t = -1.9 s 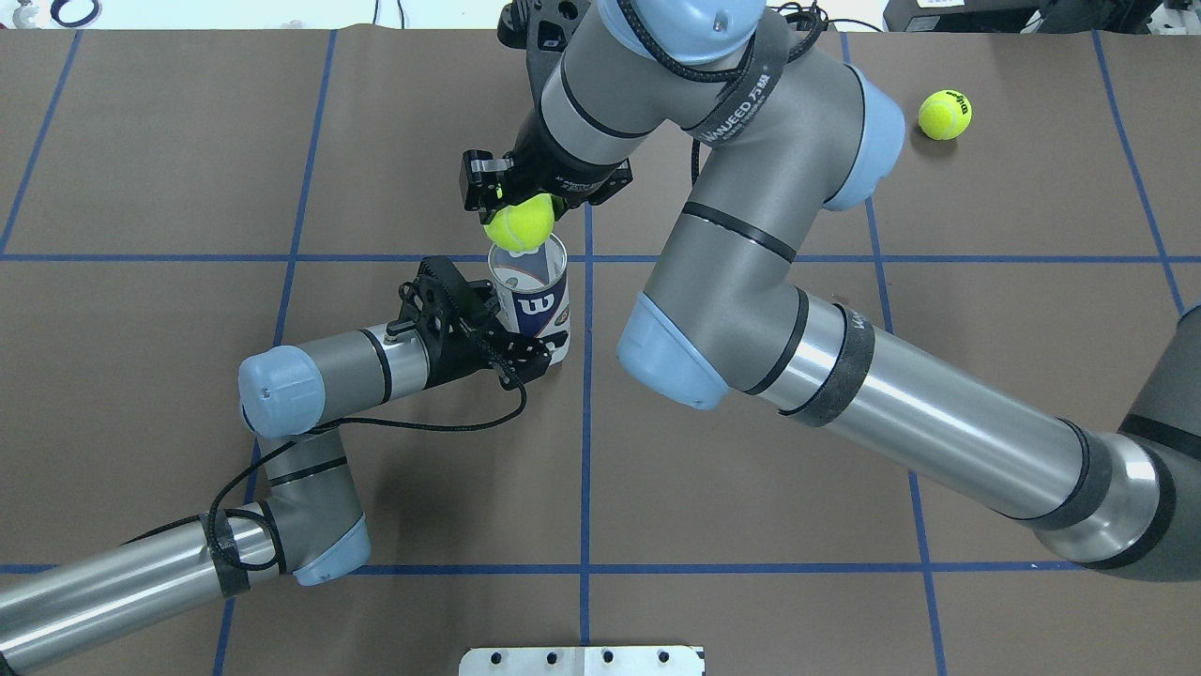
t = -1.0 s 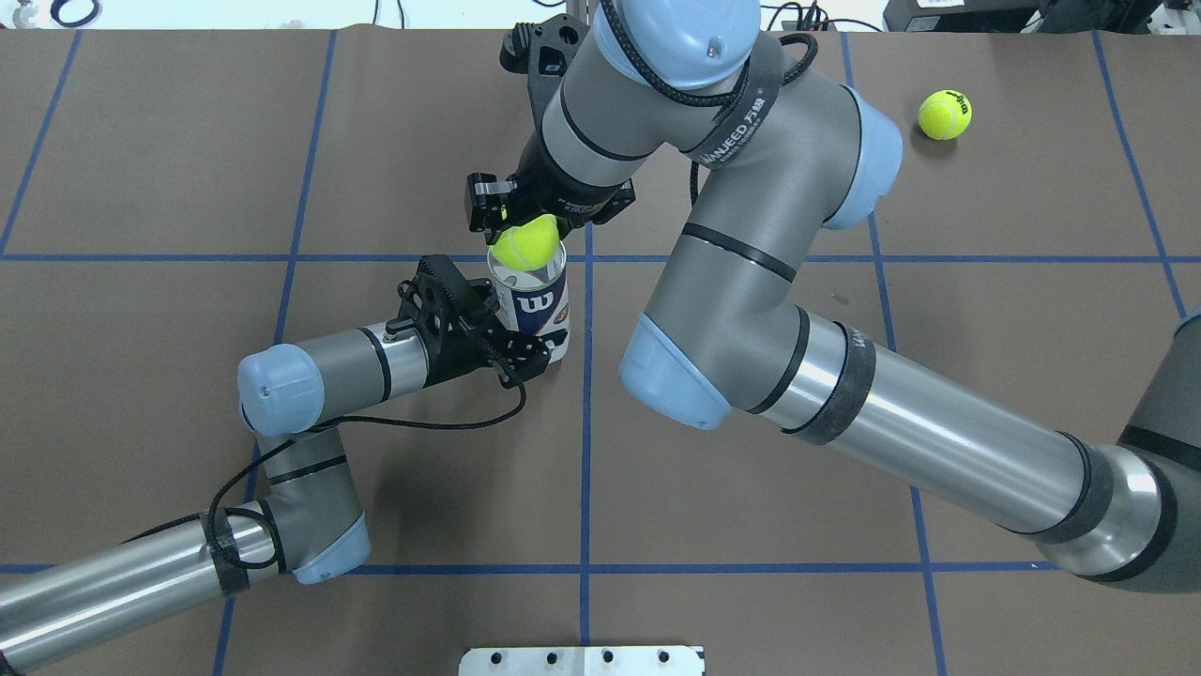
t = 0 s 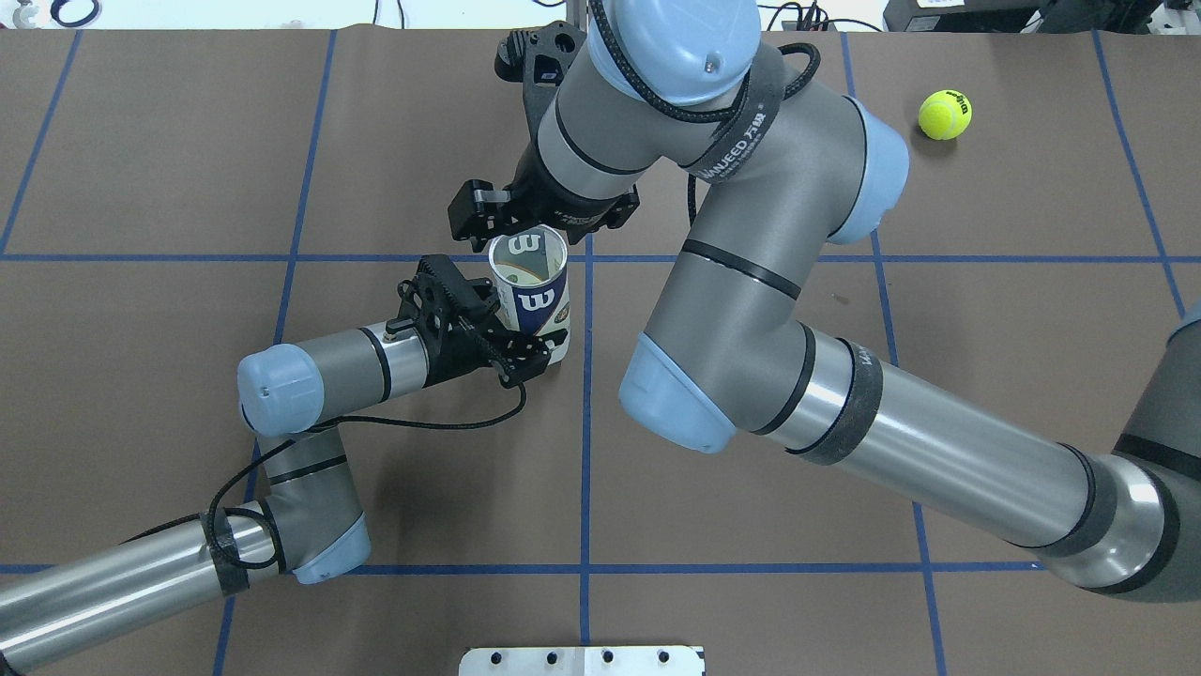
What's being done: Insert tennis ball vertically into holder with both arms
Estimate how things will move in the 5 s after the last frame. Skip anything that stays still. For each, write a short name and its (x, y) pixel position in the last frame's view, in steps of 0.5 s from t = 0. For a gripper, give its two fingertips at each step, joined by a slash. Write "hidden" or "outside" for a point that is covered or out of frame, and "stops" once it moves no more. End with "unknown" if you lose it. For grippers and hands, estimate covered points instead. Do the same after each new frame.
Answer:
robot's right gripper: (481, 241)/(564, 235) (480, 241)/(568, 234) (484, 242)/(571, 235) (494, 246)/(581, 239) (541, 245)/(626, 239) (640, 198)/(718, 190) (752, 135)/(824, 121) (866, 92)/(936, 76) (903, 97)/(970, 81) (921, 110)/(985, 93) (915, 123)/(978, 104)

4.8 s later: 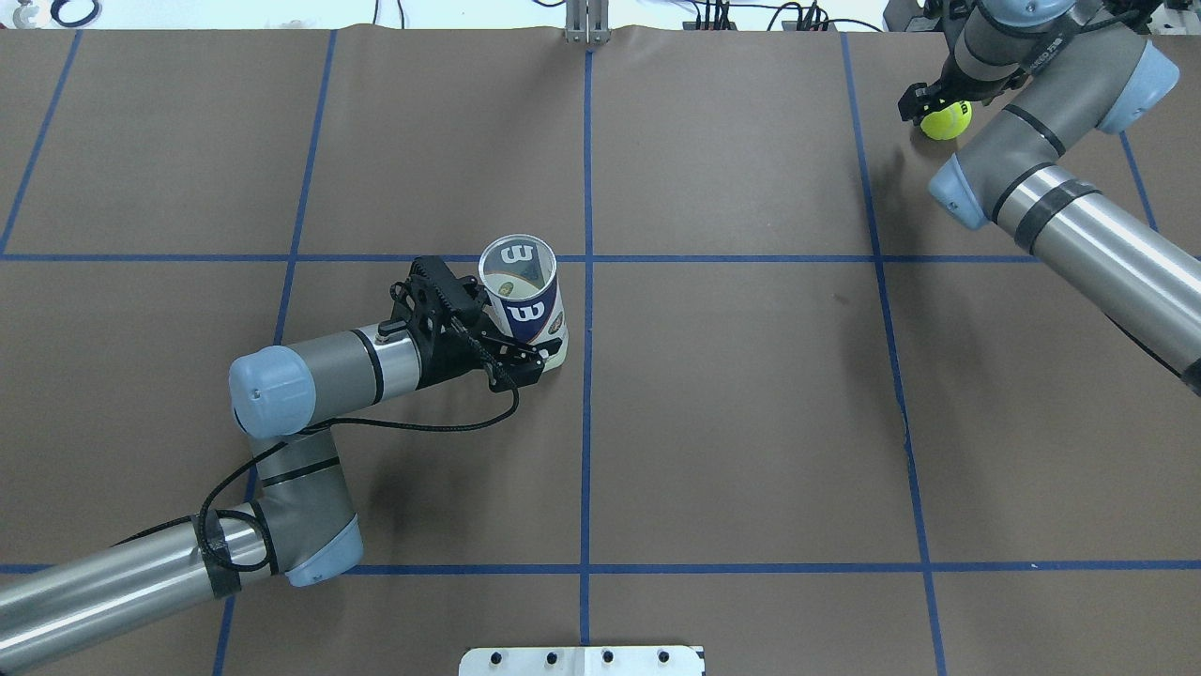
yellow tennis ball: (944, 115) (945, 115) (945, 111) (931, 58) (908, 21) (821, 20) (679, 46) (564, 108) (507, 209) (511, 233) (516, 254)
robot's right gripper: (918, 118)/(981, 99) (917, 131)/(979, 111) (920, 130)/(976, 112) (919, 85)/(965, 71) (888, 31)/(936, 20) (810, 24)/(860, 22) (649, 44)/(702, 56) (524, 109)/(586, 121) (473, 209)/(536, 213) (473, 244)/(537, 247) (481, 254)/(545, 256)

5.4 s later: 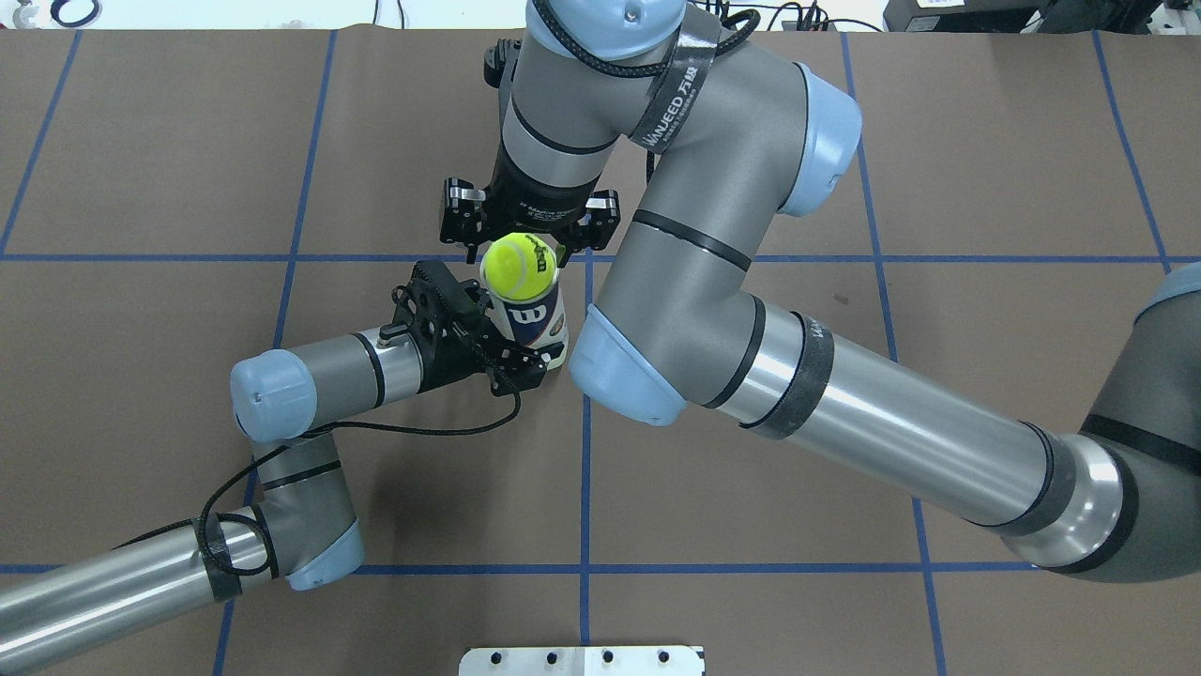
yellow tennis ball: (520, 267) (531, 304) (526, 303) (519, 303) stops
robot's left gripper: (521, 297)/(561, 347) (520, 296)/(560, 345) (516, 295)/(556, 345) (480, 302)/(519, 353) (413, 299)/(448, 354) (310, 218)/(345, 269) (178, 112)/(220, 155) (142, 97)/(194, 136) (95, 86)/(152, 127) outside/(40, 135) outside
robot's right gripper: (479, 256)/(550, 259) (470, 254)/(560, 258) (474, 253)/(567, 257) (495, 235)/(587, 241) (557, 203)/(645, 211) (730, 143)/(810, 147) (930, 92)/(1006, 89) (1033, 75)/(1109, 78) (1103, 91)/(1178, 91) (1165, 145)/outside outside

